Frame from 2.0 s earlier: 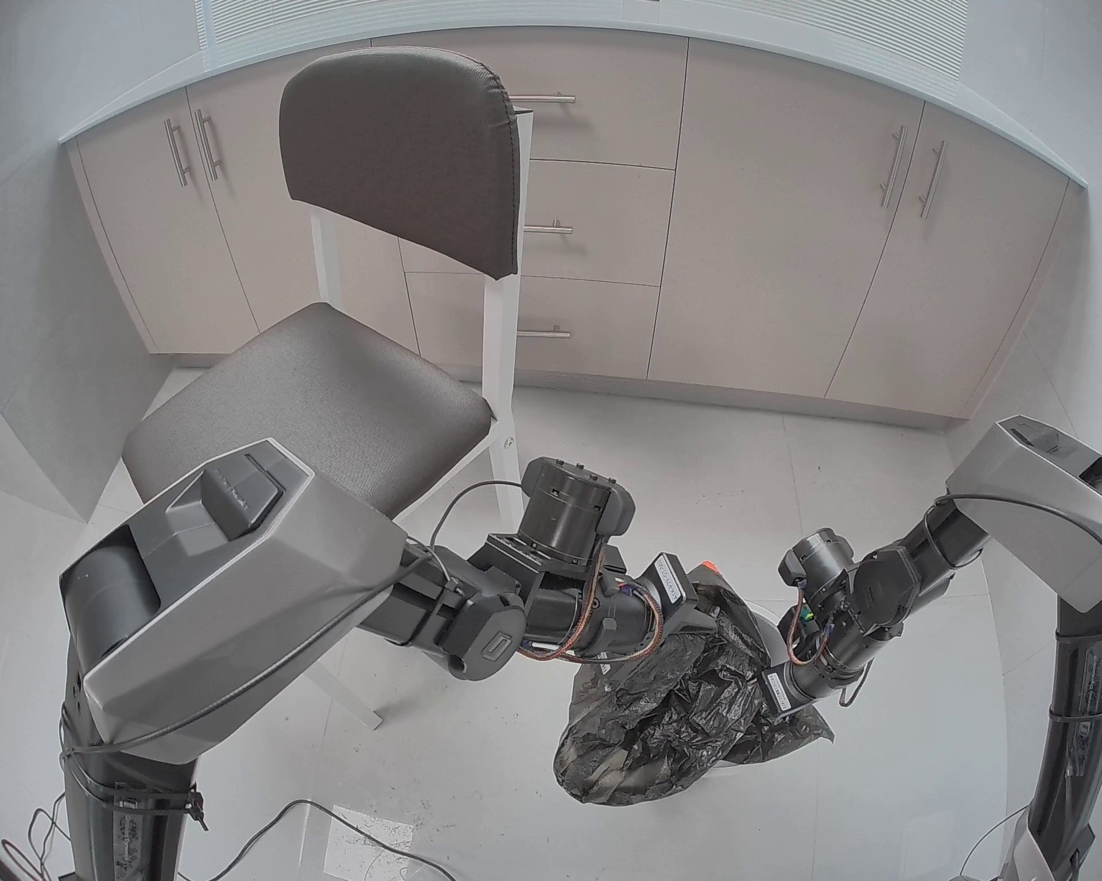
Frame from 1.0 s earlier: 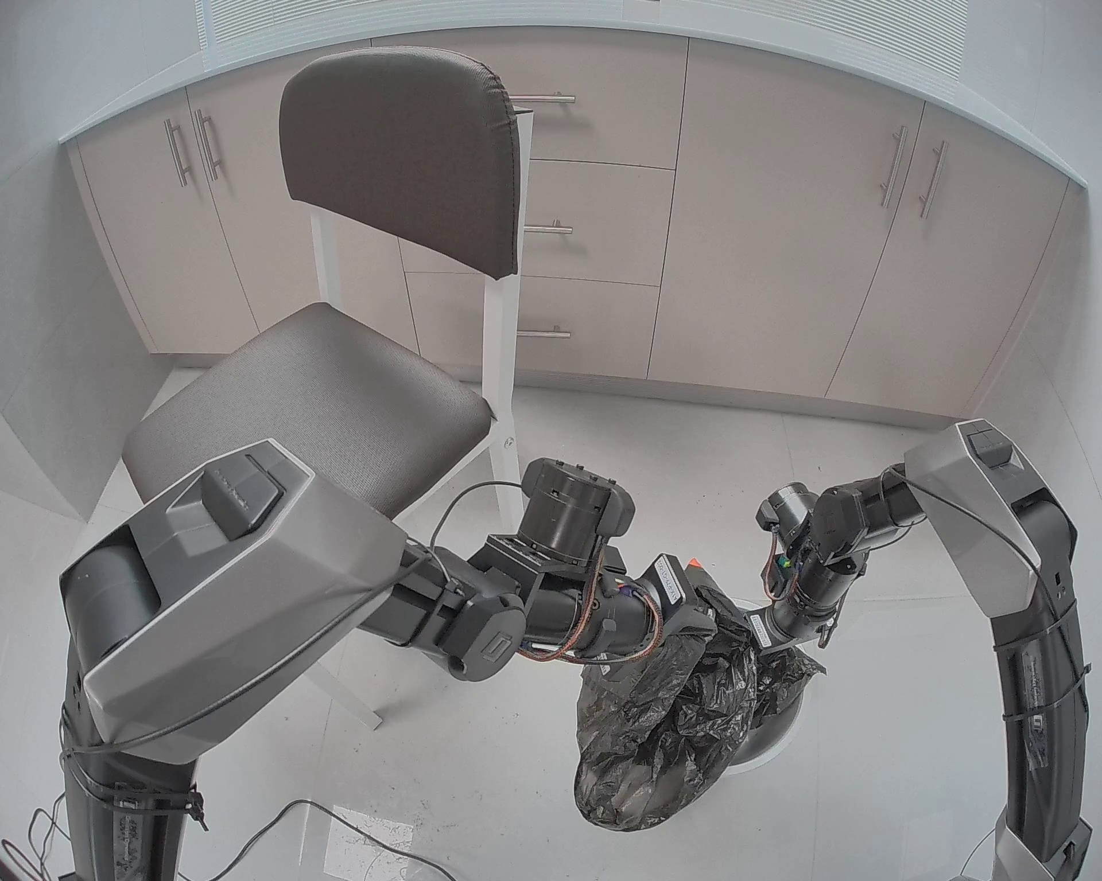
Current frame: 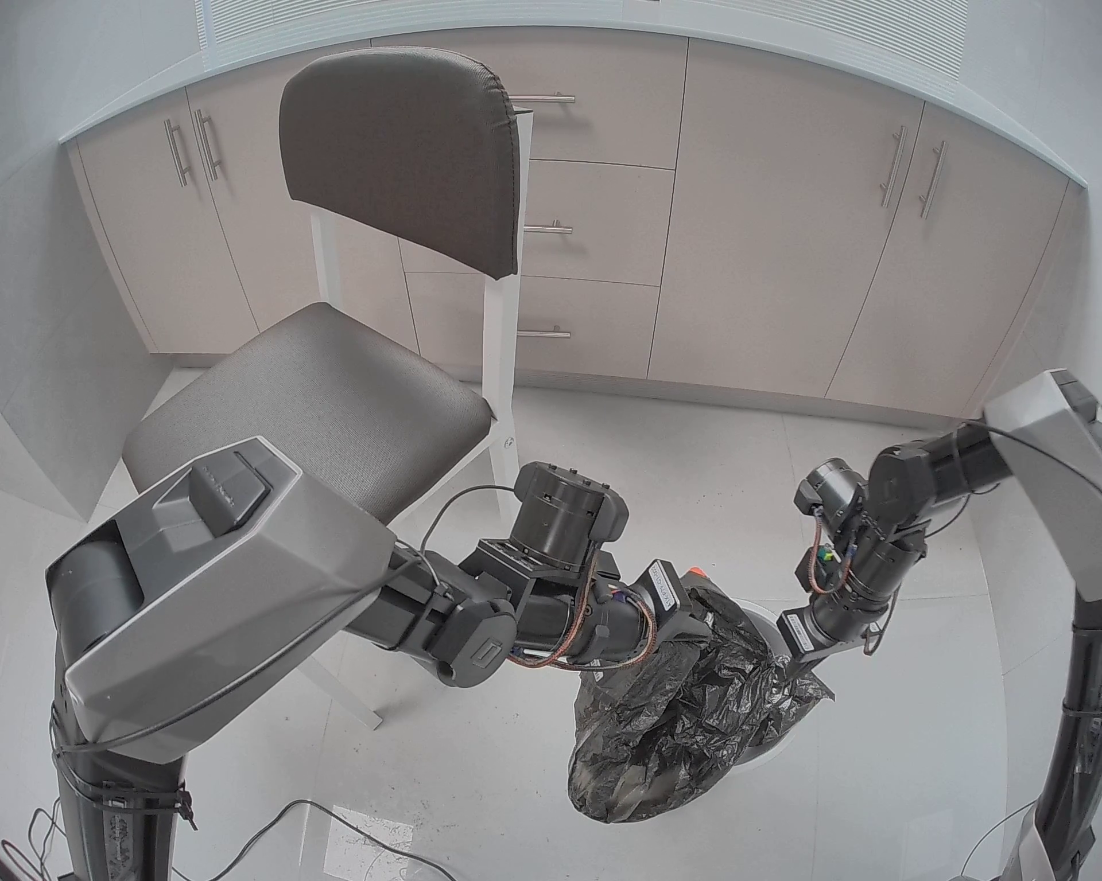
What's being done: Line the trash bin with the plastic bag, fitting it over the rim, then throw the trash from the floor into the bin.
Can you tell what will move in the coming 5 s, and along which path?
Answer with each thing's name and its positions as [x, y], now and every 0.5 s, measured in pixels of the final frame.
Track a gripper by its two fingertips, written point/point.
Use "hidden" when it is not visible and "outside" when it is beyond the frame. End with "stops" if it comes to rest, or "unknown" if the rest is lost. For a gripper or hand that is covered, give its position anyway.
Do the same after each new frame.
black plastic bag: [678, 706] [676, 706] [675, 706] [676, 706] [678, 699] [681, 699] [695, 712] [700, 717] [692, 714] [685, 711] [681, 709]
robot's left gripper: [705, 636]/[708, 633] [706, 634]/[709, 631] [706, 633]/[709, 629] [706, 633]/[709, 630] [709, 628]/[712, 625] [670, 615]/[674, 614] [711, 664]/[715, 663] [732, 660]/[736, 660] [689, 629]/[693, 628] stops
robot's right gripper: [789, 673]/[792, 673] [757, 730]/[809, 709] [709, 740]/[783, 711] [696, 721]/[767, 696] [745, 707]/[748, 705] [788, 678]/[791, 677] [822, 699]/[825, 698] [846, 695]/[849, 694] [835, 700]/[838, 700] [782, 716]/[843, 693] [757, 744]/[822, 714]

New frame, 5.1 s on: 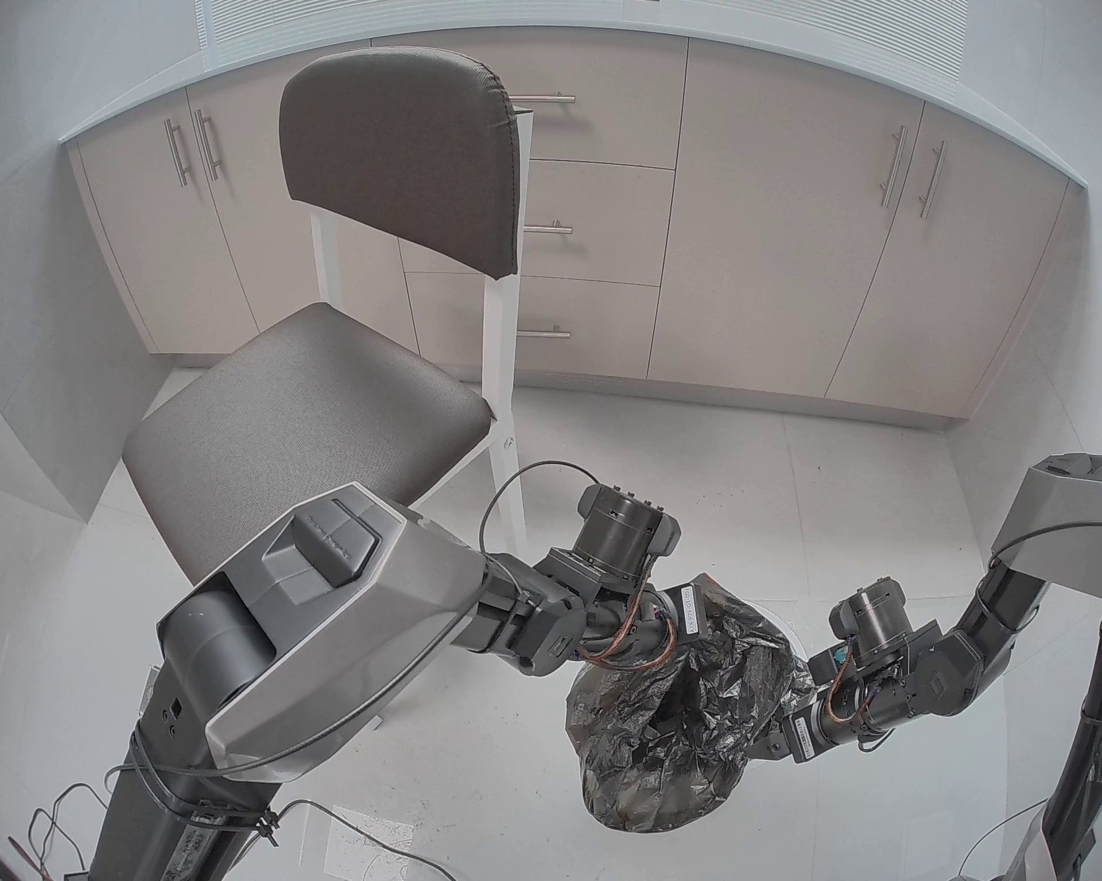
black plastic bag: [680, 709] [678, 709] [678, 709] [686, 712] [694, 715] [703, 718] [711, 710] [711, 704] [710, 701] [710, 696] [707, 690]
robot's left gripper: [690, 628]/[694, 627] [690, 627]/[694, 626] [690, 627]/[693, 626] [688, 629]/[692, 628] [683, 628]/[687, 627] [656, 624]/[660, 624] [693, 647]/[697, 646] [676, 636]/[680, 636] [671, 643]/[675, 643] [669, 642]/[673, 642] [646, 616]/[649, 616]
robot's right gripper: [752, 748]/[817, 716] [735, 751]/[799, 717] [717, 718]/[780, 692] [767, 706]/[770, 705] [814, 709]/[816, 708] [826, 696]/[829, 695] [841, 667]/[843, 667] [839, 655]/[841, 654] [801, 657]/[861, 643] [779, 633]/[844, 615] [763, 615]/[827, 598]

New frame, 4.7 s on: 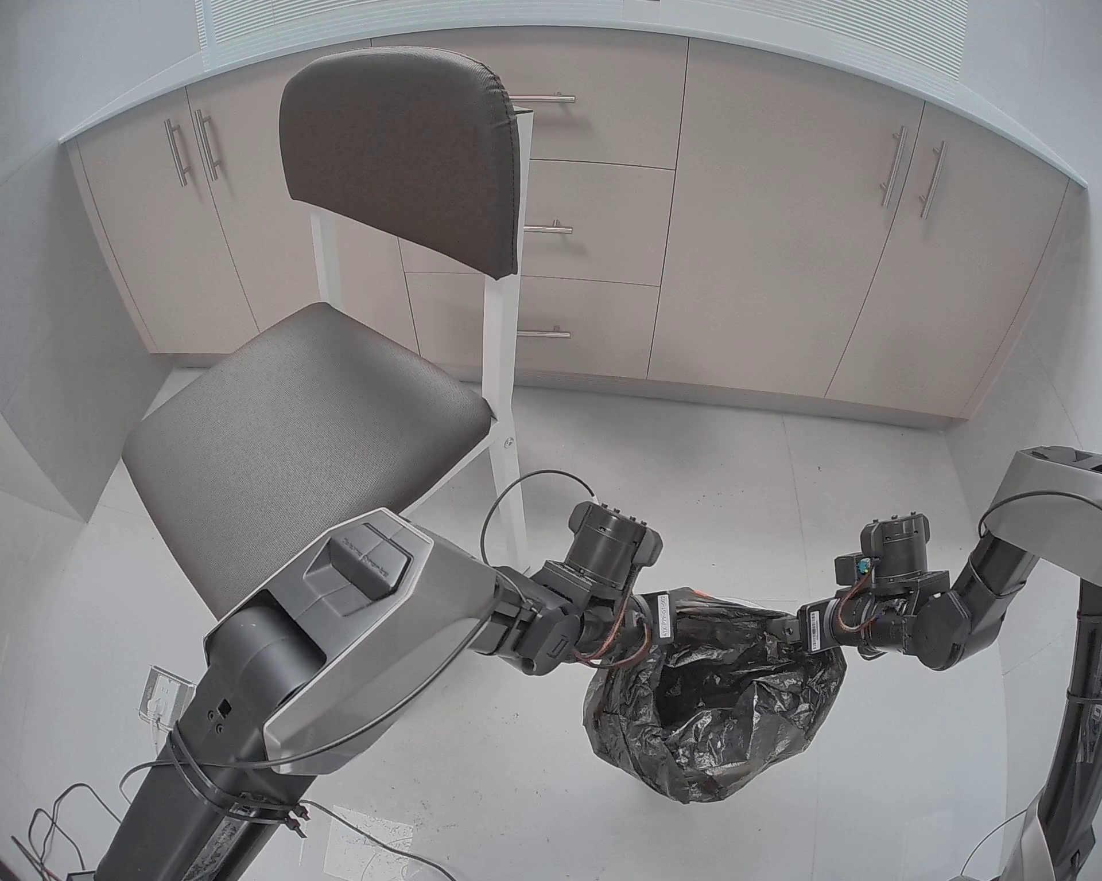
robot's left gripper: [655, 622]/[659, 622] [642, 616]/[645, 616] [633, 614]/[636, 614] [632, 616]/[636, 616] [560, 586]/[637, 583] [536, 589]/[612, 596] [537, 601]/[617, 601] [600, 671]/[689, 679] [577, 678]/[661, 694] [530, 657]/[610, 673] [527, 661]/[607, 678]
robot's right gripper: [772, 620]/[836, 603] [761, 605]/[825, 590] [758, 601]/[821, 587] [757, 599]/[820, 585] [760, 600]/[822, 587] [757, 604]/[819, 590] [756, 607]/[819, 593] [754, 595]/[818, 586] [753, 599]/[815, 592] [753, 608]/[814, 601] [751, 614]/[813, 607]

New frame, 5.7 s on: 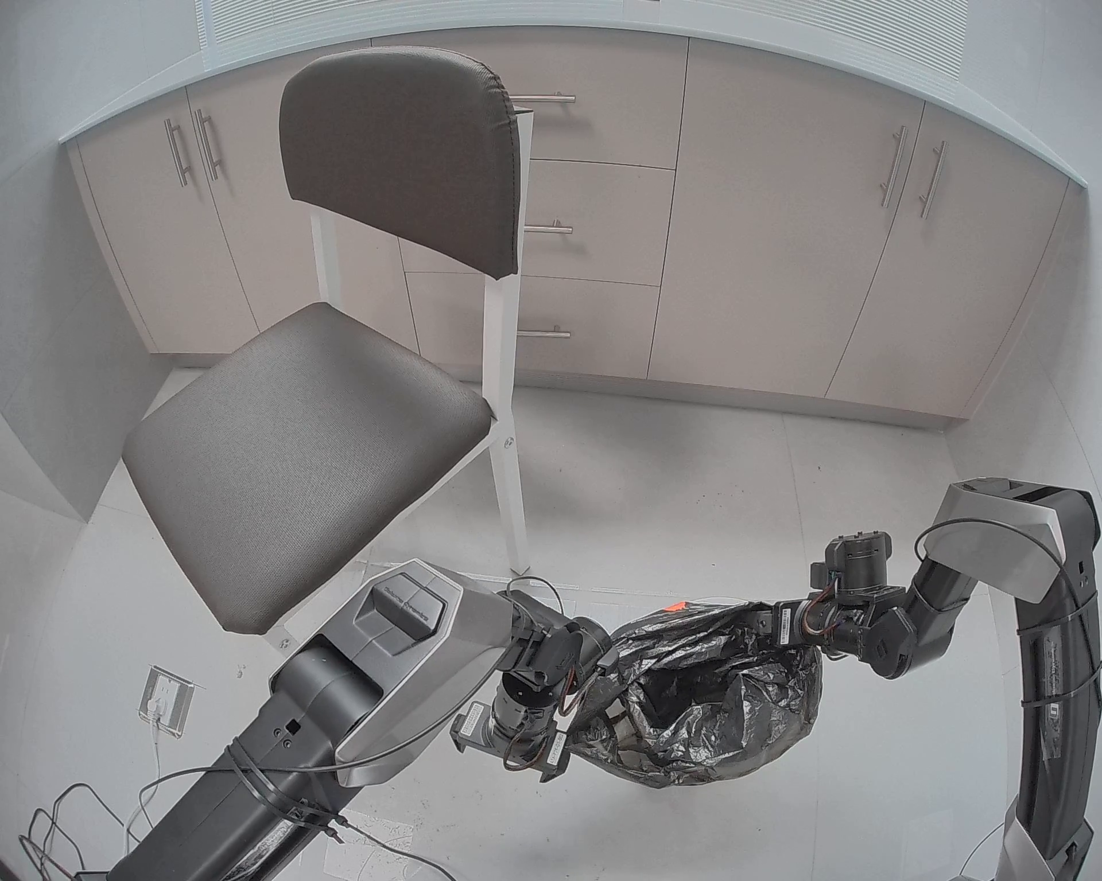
black plastic bag: [699, 693] [703, 690] [703, 683] [704, 680] [709, 673] [709, 674] [709, 674] [720, 678] stops
robot's left gripper: [467, 749]/[543, 776] [521, 709]/[600, 710] [567, 654]/[646, 650] stops
robot's right gripper: [751, 612]/[812, 605] [746, 604]/[809, 595] [756, 584]/[818, 579] [762, 588]/[822, 584] [788, 590]/[846, 587] [797, 617]/[855, 607] [789, 647]/[847, 633] [827, 665]/[885, 654] [848, 675]/[904, 667] [840, 677]/[898, 667] [798, 668]/[858, 648]

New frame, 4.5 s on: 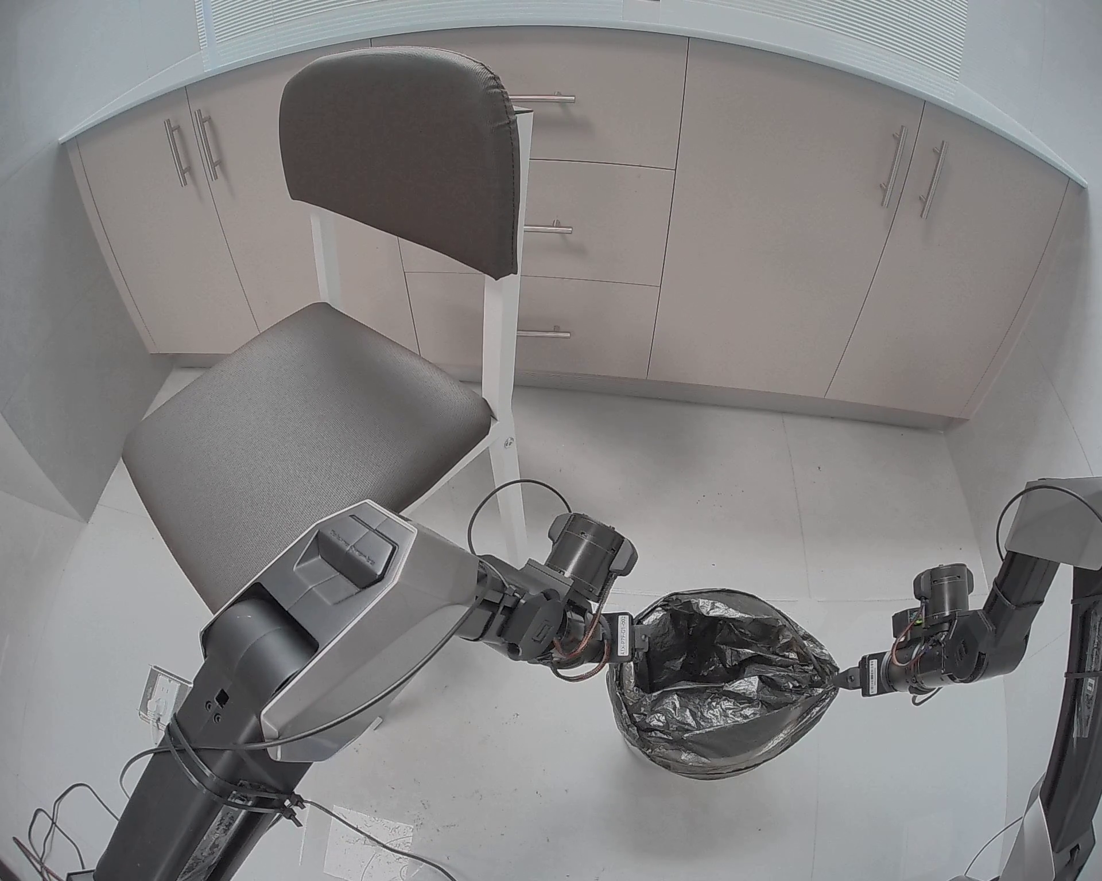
black plastic bag: [720, 683] [718, 683] [720, 683] [718, 681] [717, 678] [713, 684] [709, 692] [703, 700] stops
robot's left gripper: [563, 647]/[642, 644] [563, 647]/[642, 644] [563, 647]/[643, 644] [563, 648]/[642, 645] [563, 648]/[642, 646] [562, 649]/[642, 647] [562, 649]/[642, 647] [562, 649]/[642, 647] [562, 648]/[642, 647] [554, 648]/[634, 644] [496, 638]/[595, 636]
robot's right gripper: [840, 677]/[898, 667] [798, 668]/[858, 648] [761, 626]/[823, 608] [747, 598]/[808, 582] [751, 587]/[811, 573] [760, 591]/[820, 579] [748, 601]/[810, 588] [737, 642]/[801, 624] [764, 639]/[828, 625] [756, 630]/[822, 620] [788, 573]/[855, 573]

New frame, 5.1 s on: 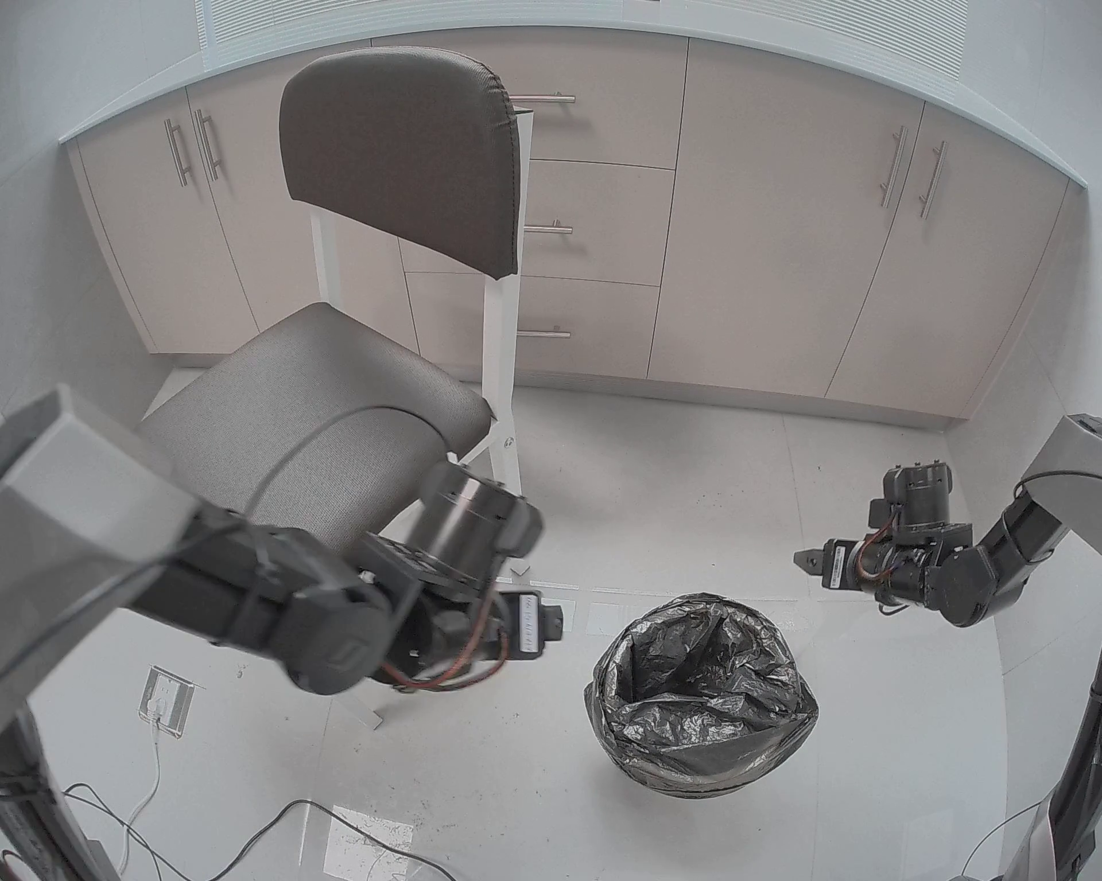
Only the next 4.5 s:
robot's left gripper: [455, 622]/[559, 621] [226, 576]/[322, 558] [138, 631]/[207, 601] [132, 649]/[198, 621] [135, 663]/[201, 638] [133, 663]/[199, 640] [133, 663]/[198, 640] [138, 667]/[204, 647] stops
robot's right gripper: [801, 555]/[867, 559] [828, 454]/[884, 474] [827, 595]/[879, 603] [822, 650]/[873, 660] [837, 649]/[886, 661] [833, 663]/[885, 665] [854, 619]/[903, 634] [817, 609]/[867, 628] [813, 600]/[863, 620] [786, 628]/[838, 643]

